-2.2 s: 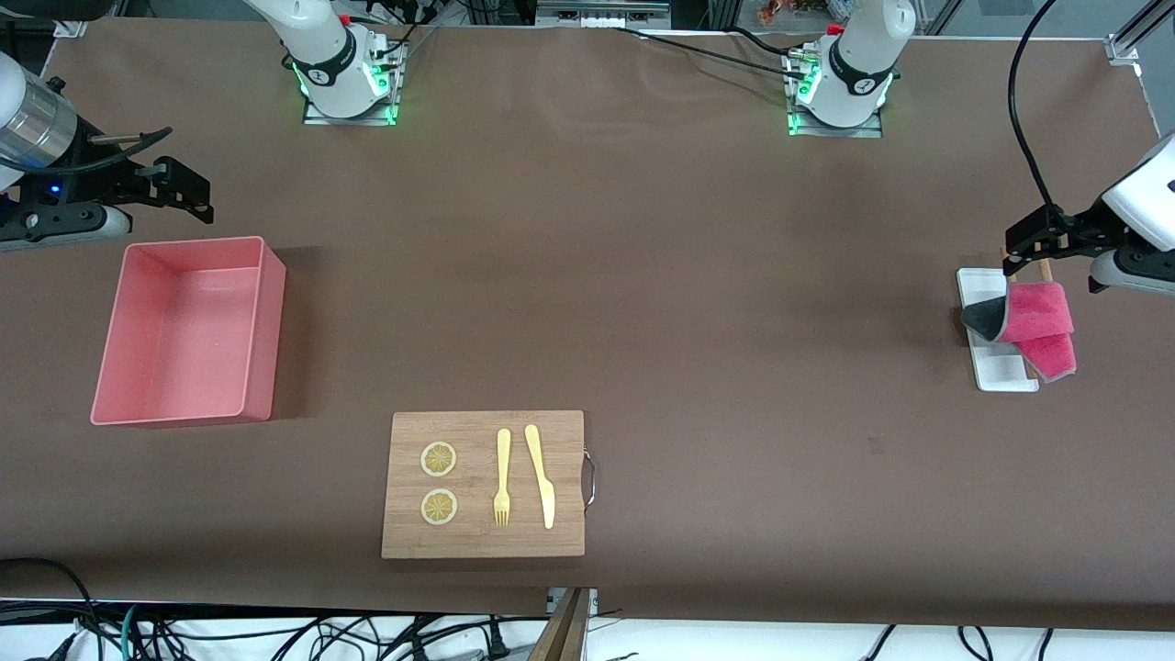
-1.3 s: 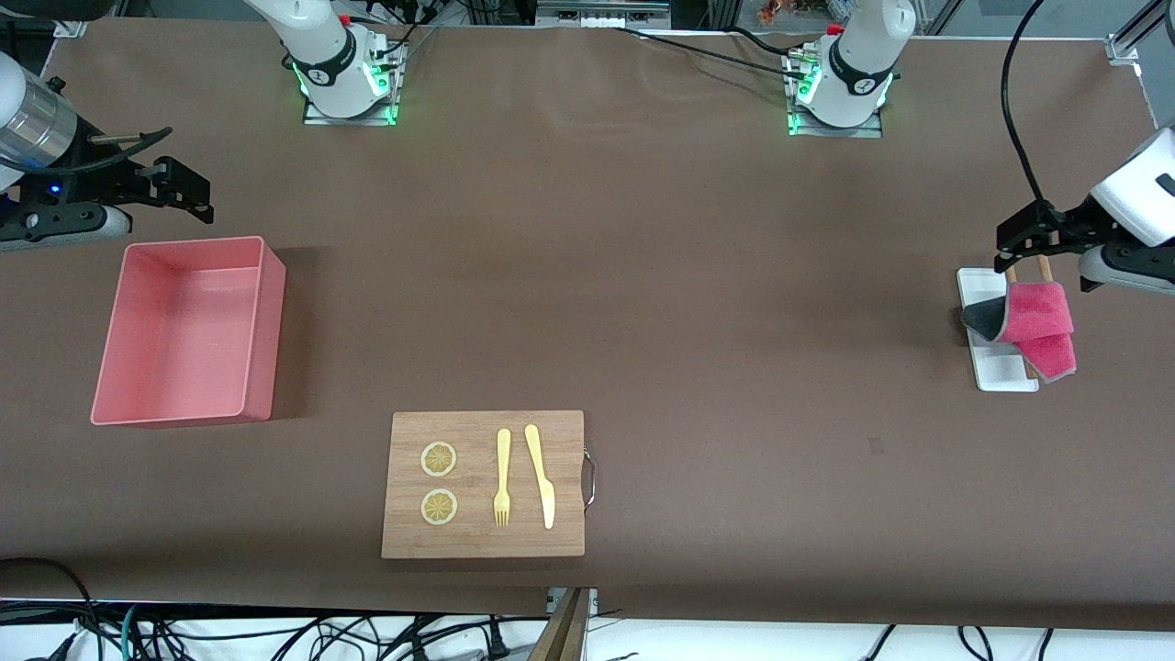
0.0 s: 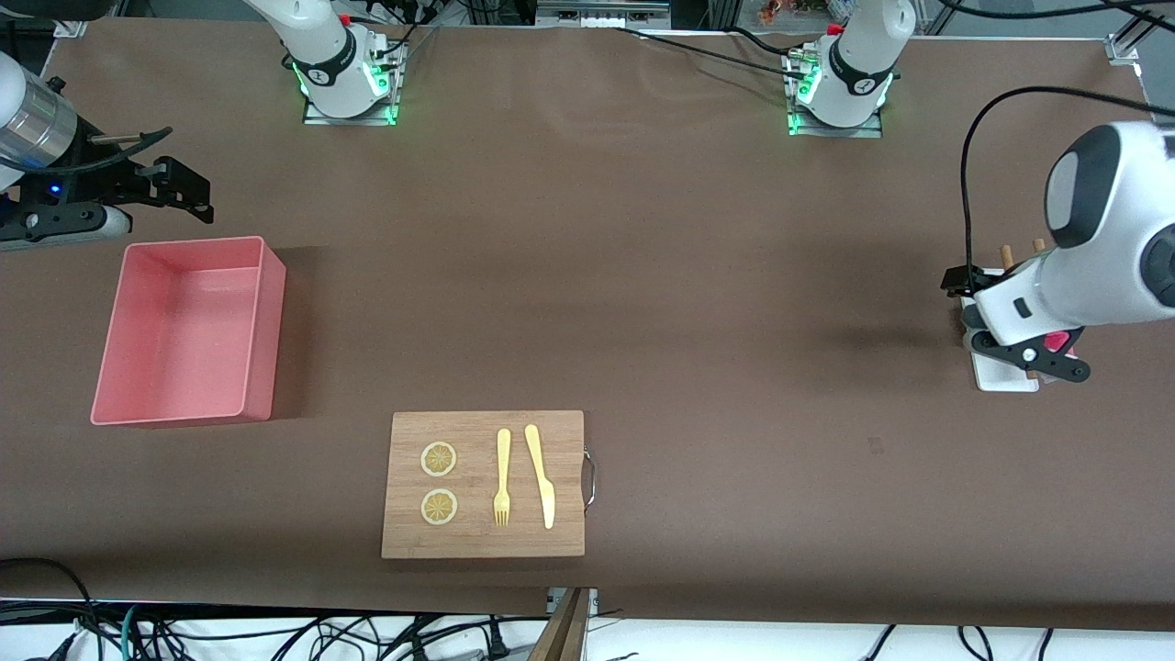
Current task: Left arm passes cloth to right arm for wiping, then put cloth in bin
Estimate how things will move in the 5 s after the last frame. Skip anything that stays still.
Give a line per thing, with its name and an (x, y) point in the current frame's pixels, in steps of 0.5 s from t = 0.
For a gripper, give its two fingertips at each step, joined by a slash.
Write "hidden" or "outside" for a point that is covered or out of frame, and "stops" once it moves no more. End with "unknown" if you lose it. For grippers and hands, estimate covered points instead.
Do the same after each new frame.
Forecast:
pink and grey cloth: (1028, 325) (1028, 325) (1028, 325) (1028, 325) (1028, 325) (1030, 329) (1019, 339) (928, 340) (769, 320) (684, 301) (567, 271)
robot's left gripper: (952, 291)/(1017, 311) (960, 293)/(1019, 316) (976, 314)/(1030, 340) (981, 322)/(1028, 345) (993, 326)/(1016, 337) (1021, 335)/(1022, 335) (999, 335)/(1000, 336) (912, 306)/(913, 307) (804, 293)/(805, 293) (685, 245)/(686, 245) (552, 217)/(553, 217)
robot's right gripper: (132, 225)/(206, 217) (132, 225)/(206, 217) (132, 225)/(206, 217) (132, 225)/(206, 217) (132, 225)/(206, 217) (131, 225)/(205, 217) (131, 225)/(205, 217) (131, 226)/(205, 218) (106, 224)/(182, 218) (156, 218)/(226, 188) (266, 244)/(299, 183)

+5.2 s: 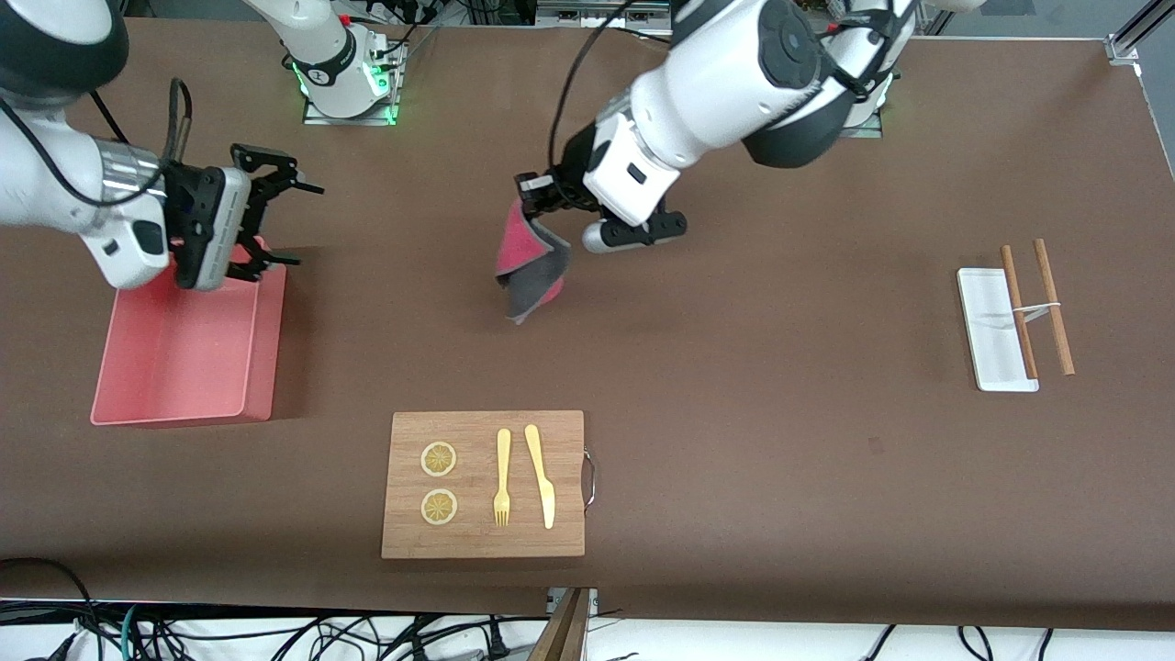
pink and grey cloth: (531, 263) (467, 235) (455, 224) (470, 224) (470, 229) (473, 240) (444, 261) (375, 244) (326, 225) (304, 259) (324, 317)
robot's left gripper: (520, 212)/(521, 212) (441, 189)/(442, 189) (426, 176)/(427, 175) (427, 178)/(428, 177) (430, 182)/(431, 181) (430, 183)/(431, 183) (445, 199)/(468, 182) (549, 237)/(603, 214) (706, 285)/(773, 283) (843, 294)/(917, 308) (956, 227)/(1037, 235)
robot's right gripper: (298, 257)/(319, 193) (371, 281)/(366, 214) (423, 288)/(415, 224) (466, 289)/(460, 229) (474, 280)/(470, 238) (480, 260)/(480, 258) (450, 271)/(450, 269) (373, 252)/(373, 250) (324, 242)/(324, 239) (289, 251)/(291, 249) (309, 289)/(311, 288)

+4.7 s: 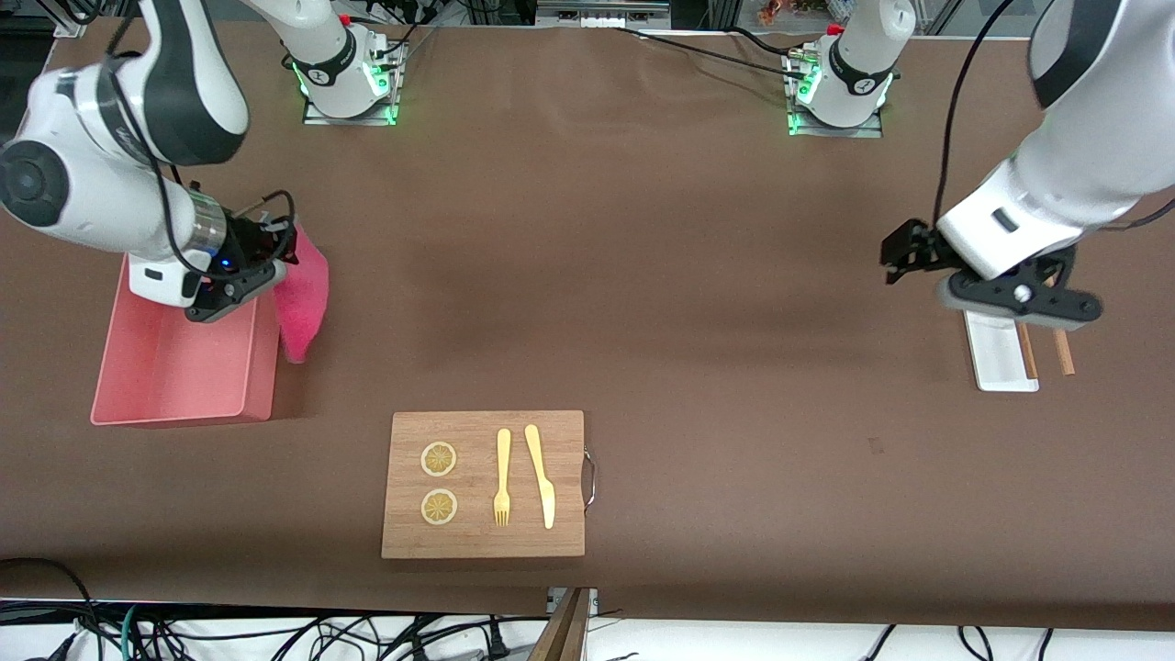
pink and grey cloth: (301, 294) (336, 330) (339, 342) (366, 342) (436, 327) (527, 318) (489, 329) (408, 337) (333, 330) (264, 316) (195, 302)
robot's left gripper: (892, 276)/(969, 290) (967, 217)/(1047, 223) (961, 226)/(1039, 232) (955, 226)/(1032, 233) (953, 227)/(1030, 234) (953, 227)/(1030, 234) (954, 227)/(1030, 234) (954, 228)/(1031, 235) (955, 231)/(1033, 238) (954, 235)/(1030, 242) (952, 242)/(1029, 249)
robot's right gripper: (290, 262)/(291, 261) (323, 304)/(325, 304) (330, 321)/(331, 320) (368, 319)/(370, 319) (444, 308)/(446, 308) (532, 301)/(533, 302) (487, 315)/(489, 316) (400, 322)/(401, 322) (320, 330)/(321, 330) (275, 307)/(277, 307) (172, 274)/(175, 273)

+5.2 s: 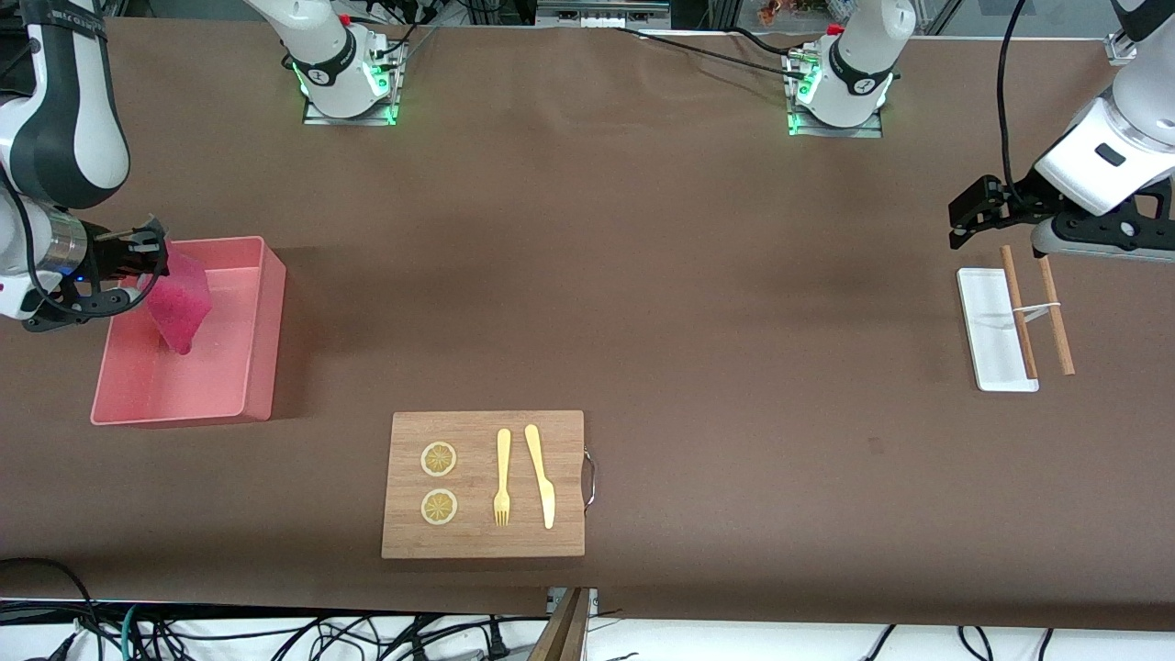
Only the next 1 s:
pink and grey cloth: (174, 297) (219, 326) (226, 338)
robot's right gripper: (161, 270)/(163, 270) (133, 279)/(173, 269) (115, 246)/(183, 237)

